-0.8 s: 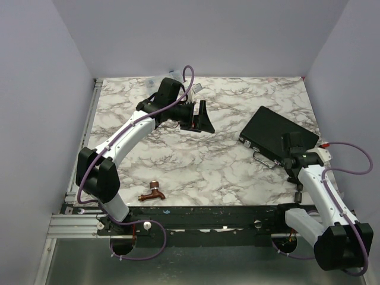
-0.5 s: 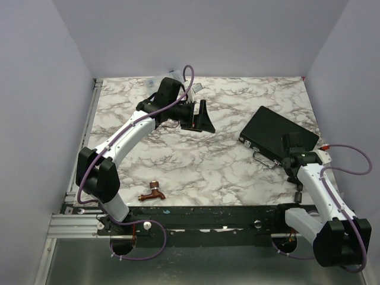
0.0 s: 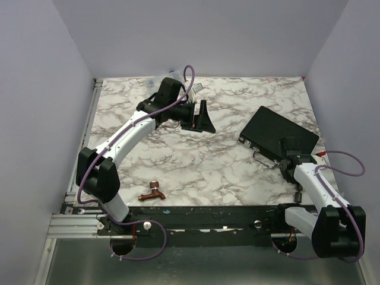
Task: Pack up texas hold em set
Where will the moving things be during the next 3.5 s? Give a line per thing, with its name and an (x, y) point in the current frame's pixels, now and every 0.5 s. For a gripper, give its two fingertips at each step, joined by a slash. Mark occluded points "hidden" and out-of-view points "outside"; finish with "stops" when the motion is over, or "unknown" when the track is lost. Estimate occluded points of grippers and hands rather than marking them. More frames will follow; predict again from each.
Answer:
robot's left gripper: (203, 130)/(215, 131) (203, 130)/(215, 131) (203, 130)/(215, 131) (202, 128)/(214, 129) (199, 123)/(213, 129) (196, 126)/(211, 133) (197, 124)/(215, 128) (133, 108)/(155, 114)
robot's right gripper: (288, 174)/(288, 174) (289, 172)/(289, 173) (291, 152)/(294, 157) (259, 135)/(268, 141) (242, 138)/(254, 142) (267, 161)/(271, 166) (264, 155)/(274, 163) (260, 122)/(278, 128)

